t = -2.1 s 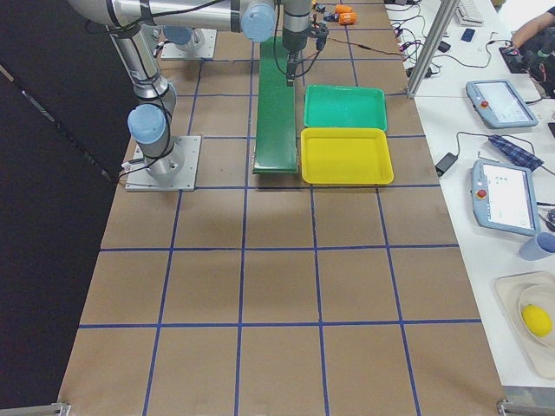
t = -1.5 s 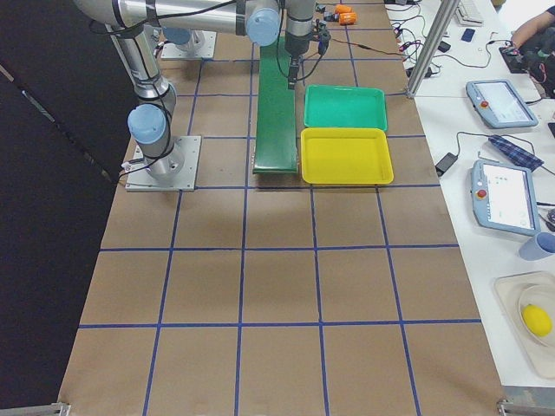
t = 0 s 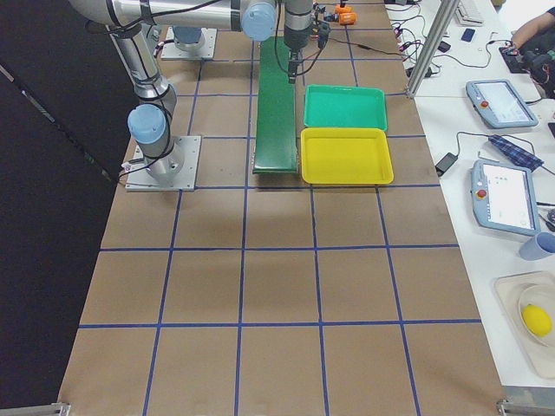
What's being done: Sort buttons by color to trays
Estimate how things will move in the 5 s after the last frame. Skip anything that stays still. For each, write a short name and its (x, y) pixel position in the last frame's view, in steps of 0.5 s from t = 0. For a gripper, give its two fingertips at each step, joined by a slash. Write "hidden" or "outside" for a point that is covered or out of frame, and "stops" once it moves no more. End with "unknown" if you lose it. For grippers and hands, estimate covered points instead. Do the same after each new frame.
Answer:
orange cylinder with white print: (348, 18) (346, 18) (345, 18) (342, 17) (339, 16) hidden hidden hidden hidden (273, 51) (273, 52)
robot's left gripper: (340, 0)/(342, 10) (349, 11)/(351, 21) (349, 16)/(350, 26) (347, 21)/(347, 29) (342, 20)/(343, 25) (323, 23)/(322, 28) (293, 34)/(288, 37) (286, 42)/(277, 43) (287, 44)/(274, 46) (305, 21)/(293, 26) outside/(324, 6)
robot's right gripper: (294, 65)/(292, 83) (291, 58)/(288, 76) (290, 58)/(287, 76) (289, 58)/(287, 76) (288, 60)/(285, 77) (287, 64)/(283, 81) (285, 68)/(282, 84) stops

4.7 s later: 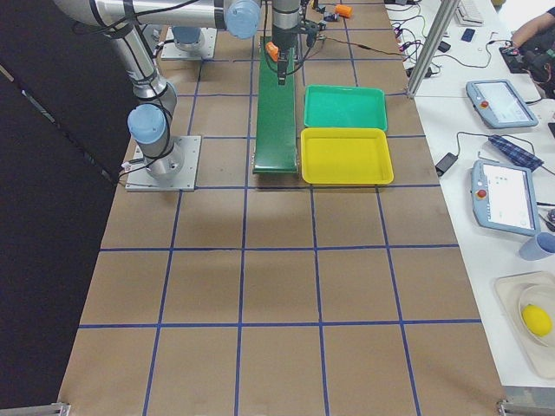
orange cylinder with white print: (273, 51) (273, 53) (273, 55) (273, 58) (274, 61) (274, 63) (274, 66) (274, 69) (274, 72) (274, 74) (274, 77)
plain orange cylinder: (343, 11) (343, 11) (343, 11) hidden hidden hidden hidden hidden hidden (273, 47) (273, 49)
robot's left gripper: (315, 10)/(304, 16) outside/(334, 4) (352, 3)/(348, 10) (347, 10)/(343, 16) (342, 6)/(340, 9) outside (313, 2)/(307, 2) (296, 26)/(288, 26) (284, 39)/(276, 40) (293, 29)/(279, 31) (323, 0)/(310, 3)

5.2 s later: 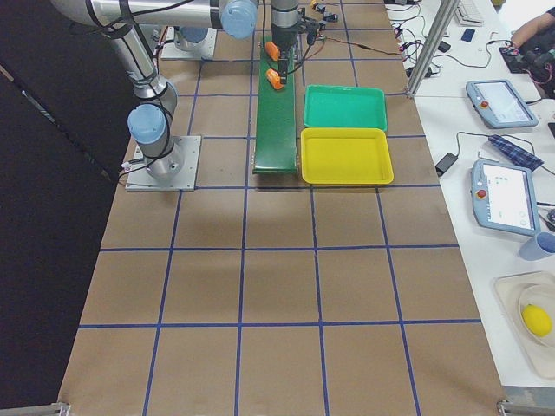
orange cylinder with white print: (274, 79) (274, 82) (275, 84) (275, 87) (275, 90) (275, 93) (275, 96) (275, 99) (275, 102) (275, 105) (275, 109)
plain orange cylinder: (272, 50) (272, 53) (272, 56) (272, 58) (272, 60) (272, 63) (272, 66) (272, 69) (272, 72) (272, 75) (272, 78)
robot's left gripper: outside/(322, 3) (333, 8)/(328, 12) (329, 15)/(326, 20) (327, 17)/(325, 20) (318, 12)/(316, 15) (286, 27)/(282, 29) (275, 37)/(272, 40) (283, 34)/(282, 41) (304, 6)/(307, 15) outside/(324, 1) outside/(323, 8)

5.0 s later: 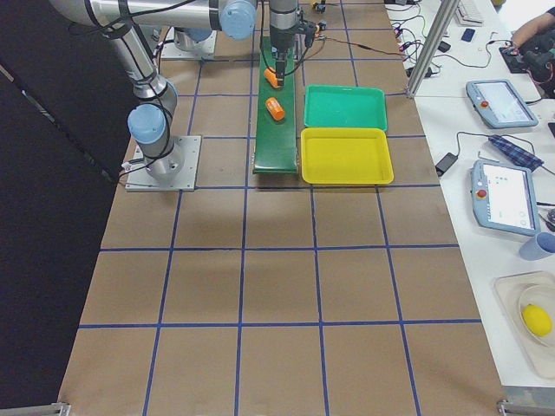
orange cylinder with white print: (275, 108) (275, 111) (275, 115) (275, 118) (275, 122) (275, 125) (276, 128) (276, 131) (278, 134) (278, 137) (278, 140)
plain orange cylinder: (272, 78) (275, 80) (277, 83) (277, 85) (277, 88) (277, 91) (277, 94) (277, 96) (277, 99) (277, 102) (277, 105)
green push button: hidden hidden (282, 59) (282, 61) (282, 64) (281, 66) (281, 69) (281, 71) (281, 73) (281, 76) (281, 79)
robot's left gripper: outside/(323, 7) (320, 6)/(319, 14) (320, 6)/(318, 13) (318, 7)/(317, 15) (317, 9)/(316, 16) (316, 9)/(316, 12) (319, 8)/(319, 11) (302, 23)/(303, 26) (284, 37)/(284, 40) (293, 32)/(294, 37) (319, 7)/(323, 15)

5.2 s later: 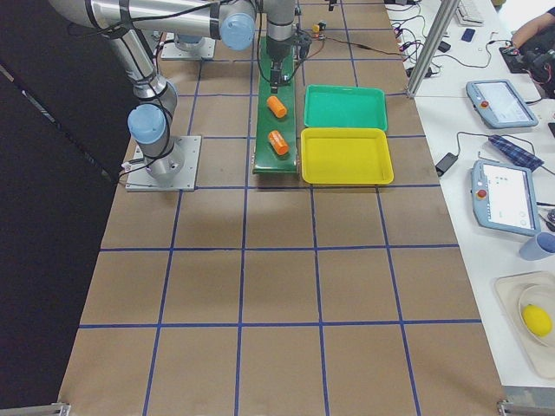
orange cylinder with white print: (278, 142) (278, 146) (278, 150) (278, 153) (277, 157) (277, 161) (279, 177) (282, 205) (291, 206) (299, 207) (303, 208)
plain orange cylinder: (277, 107) (277, 110) (277, 113) (277, 116) (277, 119) (277, 122) (277, 126) (277, 129) (277, 133) (277, 136) (277, 140)
green push button: (281, 81) (280, 83) (280, 85) (279, 88) (279, 90) (279, 93) (279, 96) (281, 98) (300, 95) (318, 91) (329, 96)
yellow push button: hidden hidden hidden (277, 61) hidden hidden hidden hidden hidden (277, 76) (277, 78)
robot's left gripper: (327, 4)/(330, 13) (324, 14)/(327, 22) (322, 21)/(326, 28) (320, 25)/(323, 31) (320, 25)/(322, 29) (312, 21)/(313, 25) (292, 30)/(291, 34) (285, 42)/(283, 47) (296, 23)/(294, 32) outside/(306, 7) (298, 2)/(302, 10)
robot's right gripper: (277, 76)/(274, 93) (278, 78)/(274, 95) (279, 81)/(276, 97) (288, 82)/(285, 98) (297, 79)/(295, 95) (295, 76)/(292, 92) (285, 84)/(282, 100) (282, 93)/(278, 106) (282, 96)/(280, 103) (311, 87)/(310, 94) (336, 95)/(335, 104)

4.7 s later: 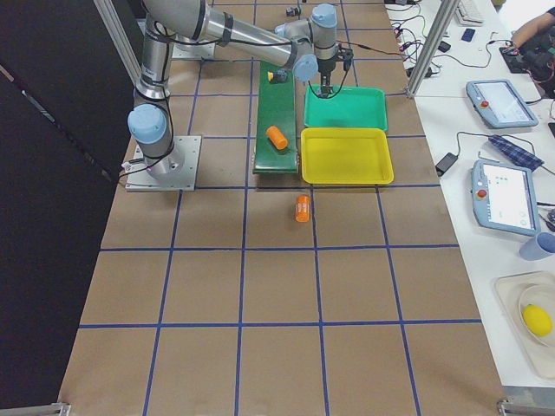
plain orange cylinder: (277, 138) (277, 141) (277, 145) (277, 149) (277, 153) (277, 157) (277, 160) (277, 167) (280, 194) (282, 209) (285, 211)
green push button: (325, 90) (331, 99) (336, 108) (339, 112) stops
yellow push button: (277, 76) (277, 79) (277, 82) (277, 85) (277, 88) (277, 91) (277, 94) (277, 97) (277, 100) (286, 104) (306, 110)
yellow push button: hidden hidden (284, 60) (284, 61) (284, 64) hidden hidden hidden hidden (284, 78) (284, 81)
robot's left gripper: outside/(305, 5) (296, 6)/(300, 14) (290, 11)/(294, 18) (288, 12)/(289, 15) (297, 16)/(297, 20) (292, 26)/(292, 30) (283, 43)/(283, 48) (280, 38)/(280, 47) (288, 5)/(289, 16) outside outside
robot's right gripper: (326, 90)/(325, 97) (337, 94)/(336, 106) (324, 79)/(322, 94) (304, 66)/(302, 81) (299, 64)/(298, 80) (287, 74)/(286, 90) (284, 79)/(282, 95) (284, 85)/(282, 100) (283, 92)/(282, 99) (286, 96)/(286, 101) (305, 98)/(304, 104)

